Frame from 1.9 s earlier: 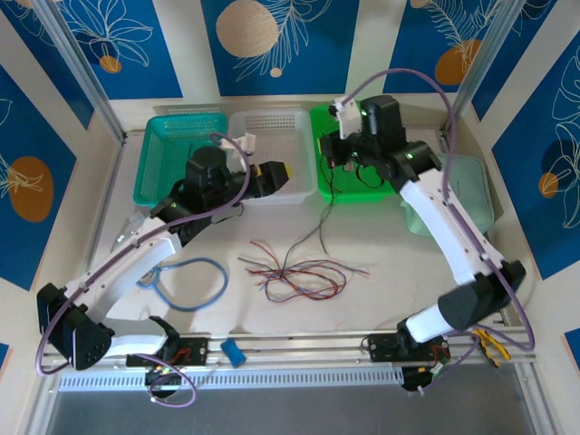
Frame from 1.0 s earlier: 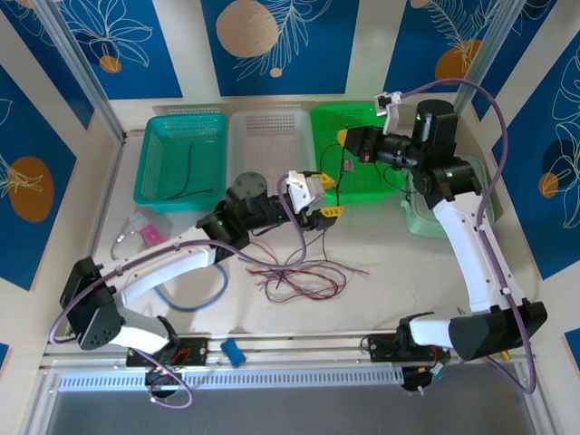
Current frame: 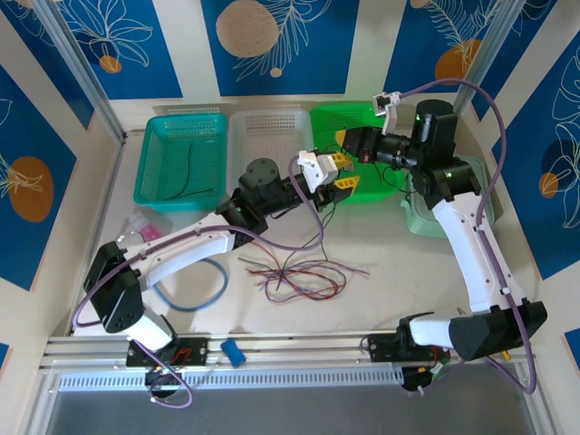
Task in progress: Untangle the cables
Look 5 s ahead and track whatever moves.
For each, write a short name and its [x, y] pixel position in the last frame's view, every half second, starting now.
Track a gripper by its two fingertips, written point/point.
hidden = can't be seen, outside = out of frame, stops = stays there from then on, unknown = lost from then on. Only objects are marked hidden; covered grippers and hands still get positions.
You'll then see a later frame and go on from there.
black cable: [327, 212] [329, 216] [328, 212] [324, 217] [314, 163] [269, 173] [225, 184] [212, 161] [206, 131] [194, 109] [186, 109]
black cable: [334, 197] [337, 199] [335, 197] [339, 188] [341, 156] [370, 153] [400, 151] [412, 162] [418, 173] stops
robot's left gripper: [351, 162]/[358, 178] [337, 157]/[349, 177] [346, 159]/[353, 170] [342, 160]/[342, 161] [264, 137]/[265, 138] [188, 149]/[189, 149] [155, 152]/[156, 152] [150, 143]/[151, 143] [177, 45]/[178, 45] outside [151, 3]/[152, 4]
robot's right gripper: [338, 136]/[338, 136] [338, 136]/[338, 136] [338, 136]/[338, 136] [359, 127]/[359, 127] [428, 104]/[428, 104] [453, 96]/[453, 96] [475, 98]/[475, 98] [475, 103]/[476, 103] [468, 104]/[468, 104] [464, 105]/[464, 105] [462, 99]/[462, 99]

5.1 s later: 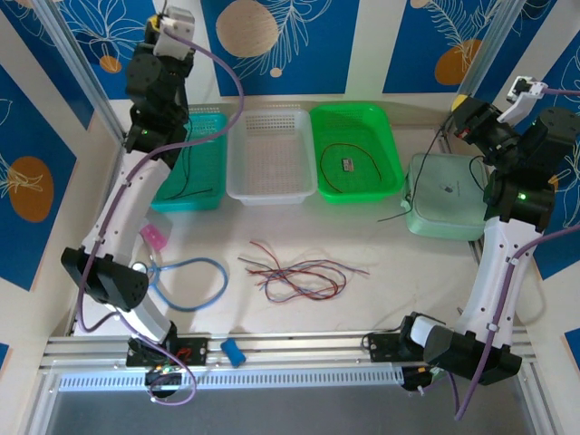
black cable: [185, 111] [194, 131] [201, 149] [202, 157] [203, 164] [203, 169] stops
black cable: [420, 172] [416, 172] [413, 172] [412, 173] [411, 174] [406, 172] [394, 169] [343, 156] [290, 138] [241, 135] [211, 146]
robot's left gripper: [156, 20]/[157, 21] [178, 74]/[179, 74] [192, 108]/[192, 109] [183, 145]/[183, 145] [183, 178]/[190, 179] [171, 170]/[201, 175] [167, 135]/[201, 138] [192, 144]/[231, 149] [188, 196]/[227, 197] [181, 216]/[220, 214] [177, 220]/[216, 218]
robot's right gripper: [460, 99]/[460, 99] [455, 99]/[455, 100] [455, 100]/[455, 100] [453, 101]/[453, 101] [448, 103]/[448, 103] [442, 102]/[442, 102] [421, 97]/[421, 97] [353, 81]/[353, 81] [281, 54]/[281, 54] [234, 35]/[234, 35] [205, 83]/[205, 83]

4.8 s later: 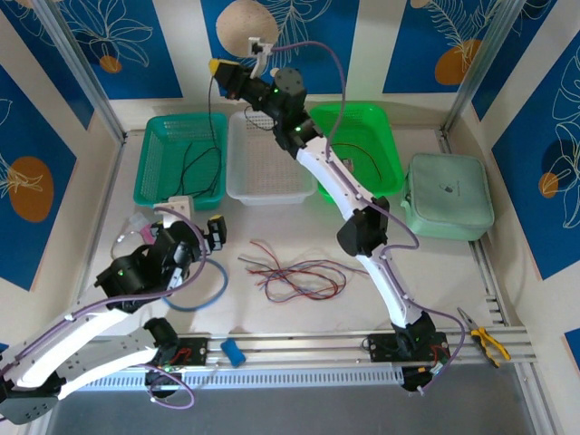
black cable: [212, 134] [209, 163] [200, 185] [196, 188] [193, 187] [193, 187] [193, 186] stops
robot's left gripper: [177, 221]/[216, 218] [178, 213]/[217, 212] [176, 212]/[215, 211] [177, 213]/[216, 211] [180, 214]/[219, 213] [178, 202]/[208, 196] [196, 182]/[218, 180] [210, 180]/[211, 180] [190, 143]/[191, 143] [185, 149]/[186, 149] [186, 167]/[187, 166]
robot's right gripper: [211, 62]/[212, 62] [204, 113]/[204, 113] [198, 170]/[198, 170] [196, 175]/[206, 175] [196, 152]/[213, 150] [243, 117]/[260, 117] [297, 147]/[314, 147] [319, 144]/[335, 144] [319, 148]/[335, 148] [327, 151]/[343, 151] [328, 151]/[345, 151]

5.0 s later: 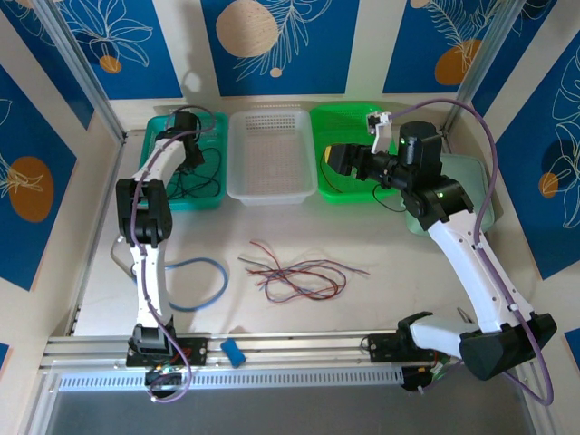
thin blue cable: [306, 272] [306, 272] [306, 272] [306, 272] [306, 272] [306, 272] [306, 272] [307, 271] [307, 271] [307, 270] [307, 255]
red cable: [308, 272] [308, 272] [308, 272] [308, 272] [308, 272] [308, 272] [308, 272] [308, 271] [309, 271] [309, 270] [308, 255]
robot's left gripper: [186, 167]/[187, 166] [178, 171]/[198, 164] [174, 143]/[200, 135] [204, 153]/[233, 150] [243, 183]/[273, 187] [271, 218]/[300, 226] [279, 225]/[307, 233] stops
robot's right gripper: [328, 151]/[345, 151] [332, 152]/[348, 151] [332, 156]/[348, 156] [344, 196]/[362, 199] [366, 248]/[382, 259] [370, 266]/[380, 277] [370, 269]/[376, 278] [368, 269]/[374, 276] [369, 270]/[373, 275] [369, 268]/[372, 272] [370, 264]/[370, 264]

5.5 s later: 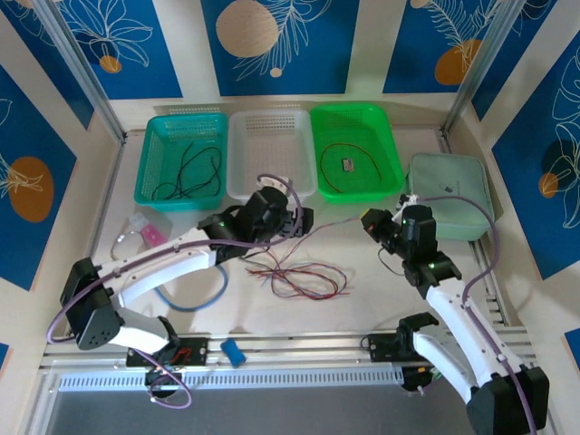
thin blue cable: [306, 240] [291, 227] [281, 227] [281, 227] [280, 227] [280, 227] [281, 227] [281, 227] [280, 228] [292, 220] [287, 176]
red cable: [307, 240] [291, 227] [282, 228] [281, 227] [281, 227] [281, 228] [282, 228] [282, 228] [280, 229] [299, 221] [314, 176]
twisted red and blue cable pair: [305, 280] [307, 276] [307, 276] [307, 276] [307, 276] [307, 276] [307, 276] [307, 276] [307, 276] [309, 268] [311, 264]
robot's left gripper: [278, 209]/[307, 213] [275, 194]/[297, 191] [286, 190]/[299, 187] [285, 181]/[295, 178] [293, 176]/[300, 174] [296, 175]/[297, 175] [296, 175]/[296, 175] [295, 174]/[296, 174] [293, 173]/[294, 173] [275, 158]/[276, 158] [224, 125]/[225, 125]
robot's right gripper: [365, 214]/[365, 214] [329, 174]/[329, 174] [310, 172]/[311, 172] [308, 171]/[308, 171] [306, 172]/[306, 172] [305, 172]/[306, 172] [304, 172]/[307, 172] [303, 173]/[307, 173] [301, 176]/[301, 176] [331, 162]/[331, 162] [394, 138]/[394, 138]

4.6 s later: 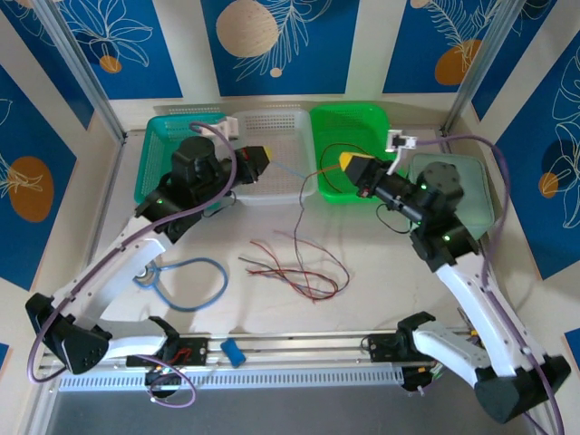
thin blue cable: [295, 217] [285, 166] [259, 160] [232, 153] [159, 148] [167, 157] [237, 145] [252, 121] [282, 90] [291, 117] [274, 100]
red cable: [304, 218] [316, 165] [349, 159] [381, 153] [381, 163] [459, 196] [440, 202] [437, 204] stops
robot's left gripper: [267, 151]/[268, 151] [214, 122]/[215, 121] [168, 116]/[169, 116] [128, 126]/[129, 126] [100, 133]/[101, 133] [118, 122]/[119, 122] [203, 88]/[204, 88] [239, 52]/[240, 52] [241, 9]/[242, 8] [267, 67]/[268, 67] [253, 13]/[254, 13]
robot's right gripper: [343, 155]/[343, 155] [400, 135]/[400, 135] [440, 122]/[441, 122] [486, 116]/[487, 116] [514, 134]/[514, 135] [502, 142]/[503, 142] [495, 145]/[495, 145] [486, 147]/[487, 148] [484, 148]/[484, 148] stops

